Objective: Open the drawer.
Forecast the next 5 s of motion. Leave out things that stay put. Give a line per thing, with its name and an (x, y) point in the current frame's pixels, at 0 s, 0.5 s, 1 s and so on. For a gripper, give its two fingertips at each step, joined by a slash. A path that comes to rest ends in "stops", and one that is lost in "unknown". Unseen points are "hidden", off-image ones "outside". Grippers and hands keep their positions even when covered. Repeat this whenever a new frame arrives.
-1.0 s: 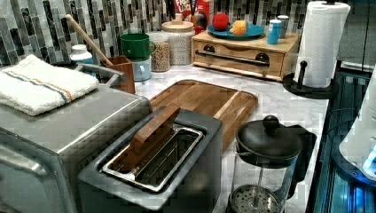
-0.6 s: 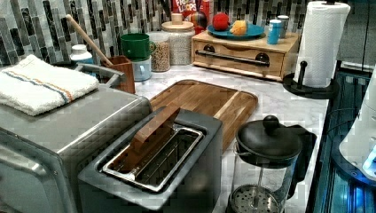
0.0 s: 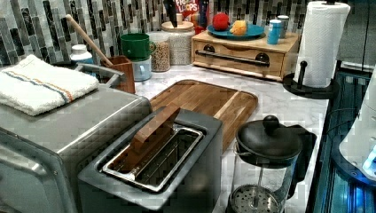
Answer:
black robot gripper: (175, 28)/(203, 24) (191, 33)/(211, 27) (197, 34)/(213, 27) (203, 36)/(215, 27) (210, 41)/(221, 31) (219, 48)/(229, 37) (222, 58)/(232, 46) (223, 69)/(233, 56) (221, 71)/(232, 58) (219, 70)/(232, 58) (214, 73)/(228, 61)

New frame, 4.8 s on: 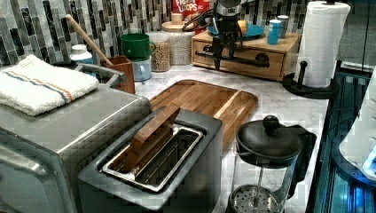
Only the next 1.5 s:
wooden drawer with black handle: (241, 56) (236, 61) (230, 66) (226, 69)
black robot gripper: (217, 70)/(231, 58) (209, 78)/(223, 65) (201, 85)/(215, 72) (194, 91)/(208, 78)

